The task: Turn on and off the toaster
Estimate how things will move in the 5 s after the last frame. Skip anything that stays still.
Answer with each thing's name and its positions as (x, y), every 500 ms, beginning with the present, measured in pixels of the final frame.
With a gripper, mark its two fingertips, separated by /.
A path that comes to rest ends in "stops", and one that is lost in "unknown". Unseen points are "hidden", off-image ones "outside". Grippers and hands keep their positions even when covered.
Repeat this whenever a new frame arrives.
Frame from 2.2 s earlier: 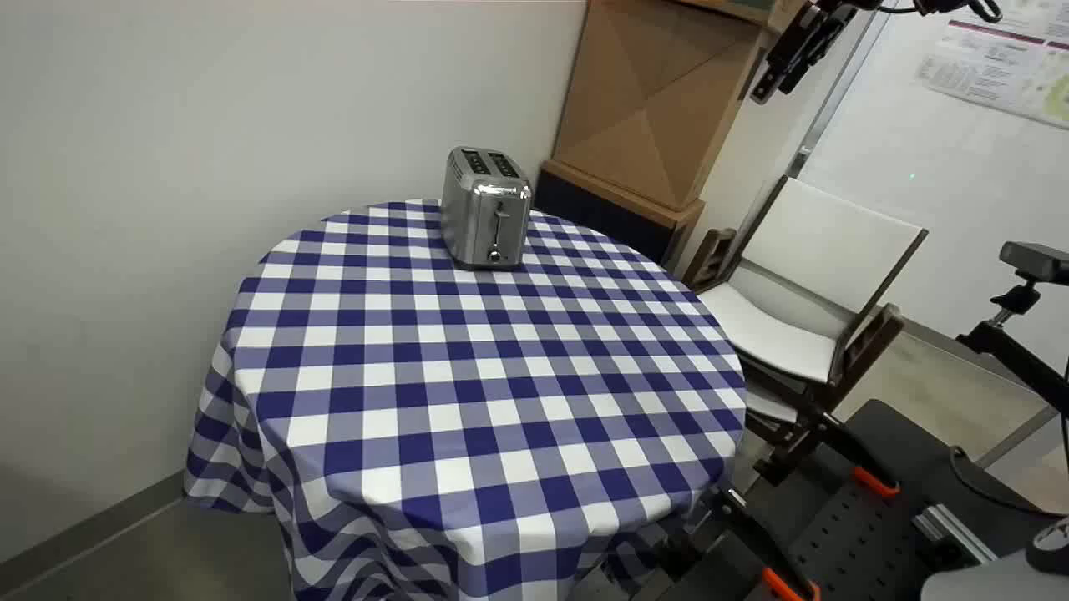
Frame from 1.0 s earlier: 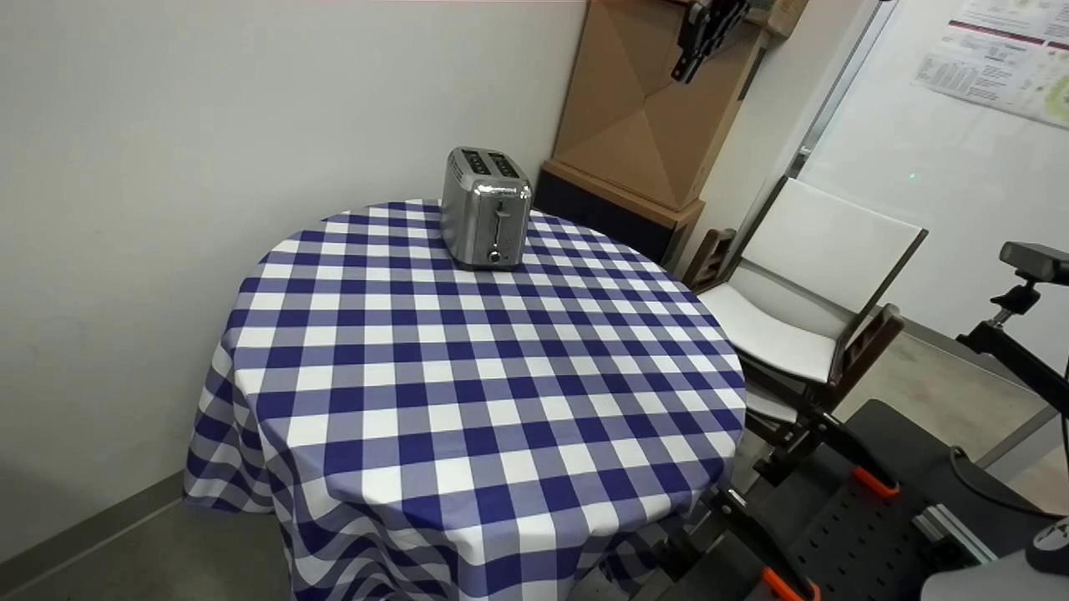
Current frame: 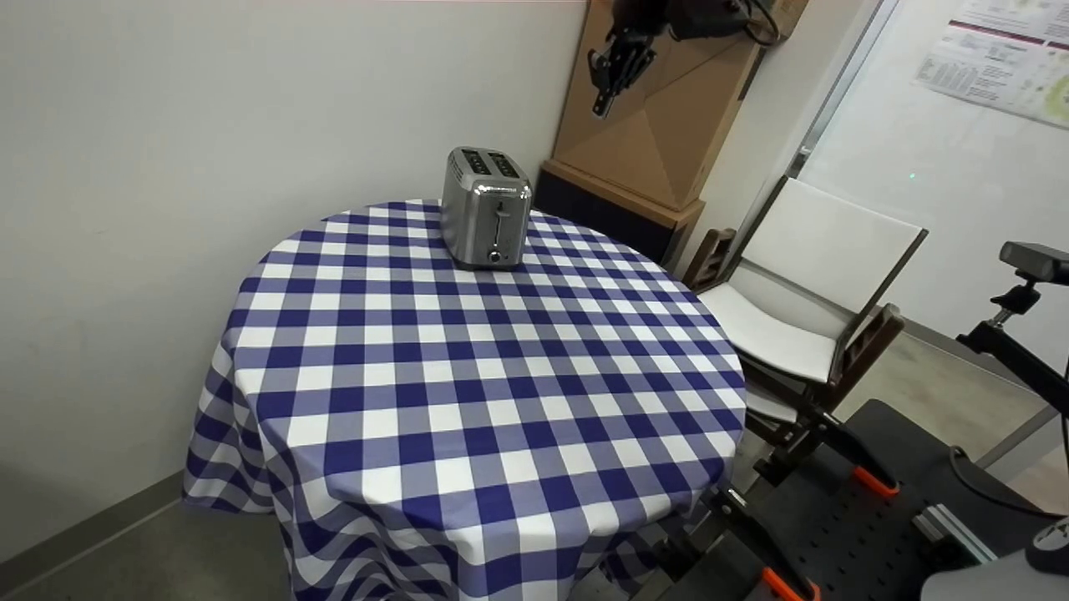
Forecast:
gripper: (600, 115)/(599, 115) (590, 123)/(590, 123) (590, 124)/(589, 124) (570, 139)/(570, 139) (551, 166)/(550, 166) (534, 180)/(533, 180) (527, 180)/(527, 180) (520, 183)/(520, 183) (511, 188)/(510, 189) (508, 198)/(508, 198) (504, 204)/(504, 205)

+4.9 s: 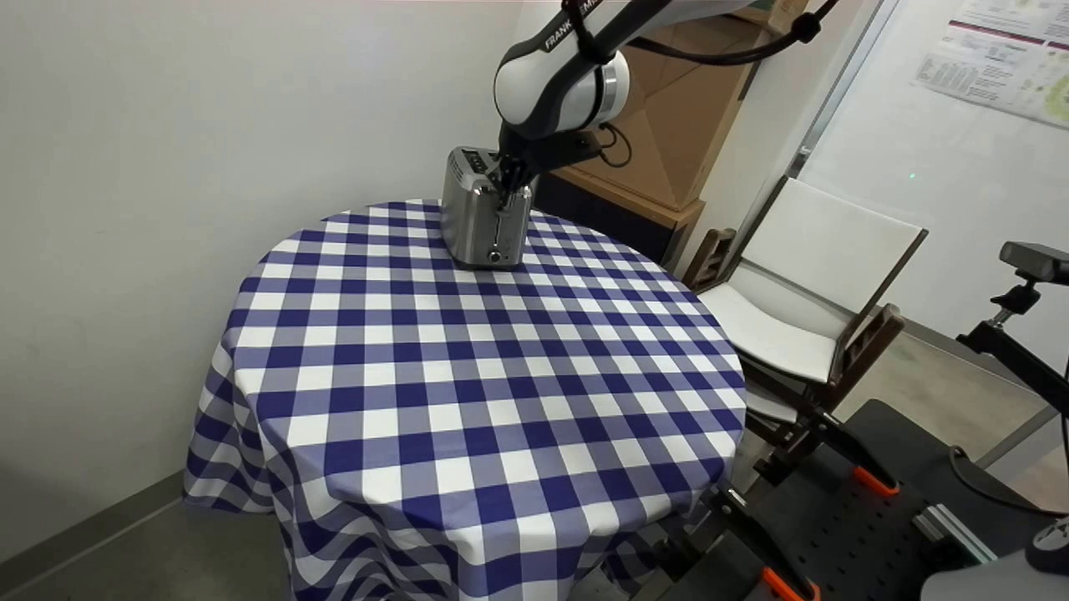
black toaster lever: (501, 214) (501, 214) (501, 215) (500, 218) (499, 228) (497, 238) stops
gripper: (506, 205)/(505, 205) (503, 203)/(502, 203) (501, 205)/(501, 206) (501, 214)/(500, 214) (500, 221)/(500, 222) (499, 236)/(498, 236) (499, 239)/(499, 239) (499, 240)/(499, 240) (502, 240)/(502, 240) (519, 226)/(519, 226) (540, 213)/(540, 213)

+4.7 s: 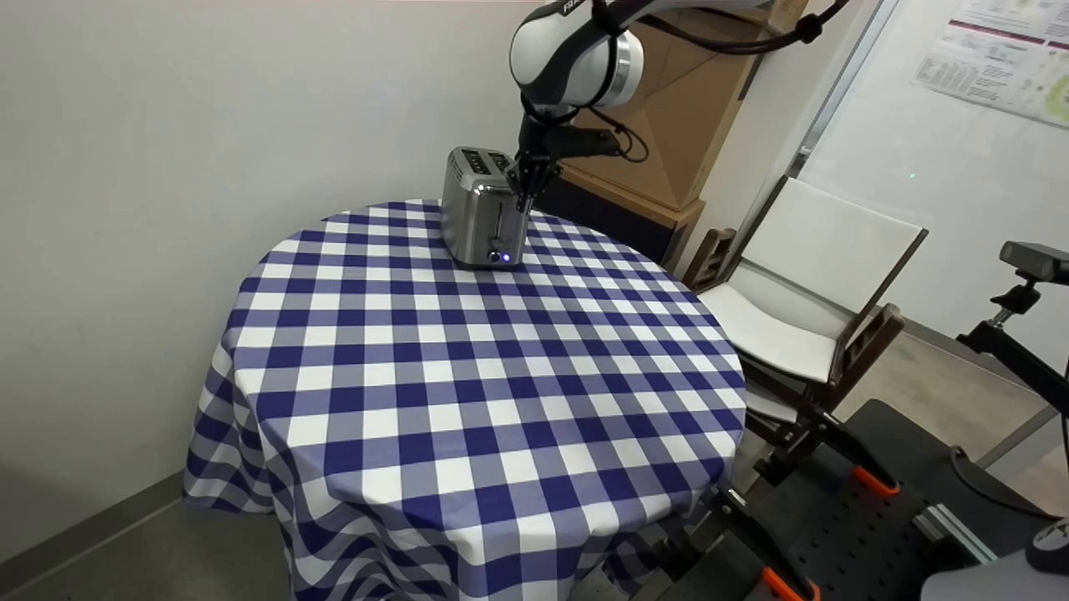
black toaster lever: (496, 244) (496, 244) (496, 244) (496, 244) (496, 244) (496, 244) (496, 244) (496, 244) (496, 241) (495, 222) (495, 210)
gripper: (524, 213)/(523, 213) (549, 219)/(548, 219) (547, 235)/(547, 235) (539, 253)/(538, 253) (526, 259)/(526, 260) (516, 258)/(516, 258) (513, 263)/(513, 263) (512, 268)/(511, 268) (505, 265)/(504, 266) (502, 261)/(501, 261) (501, 255)/(501, 256)

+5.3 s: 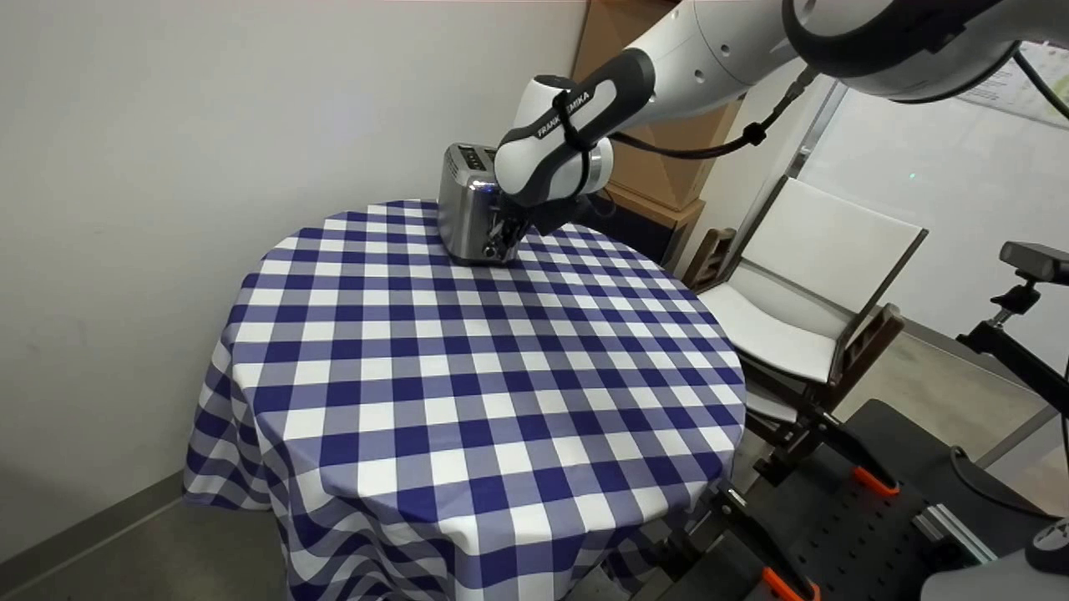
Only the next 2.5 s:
gripper: (504, 258)/(503, 258) (523, 209)/(522, 209) (538, 172)/(538, 172) (576, 137)/(576, 138) (605, 136)/(593, 138) (609, 123)/(575, 127)

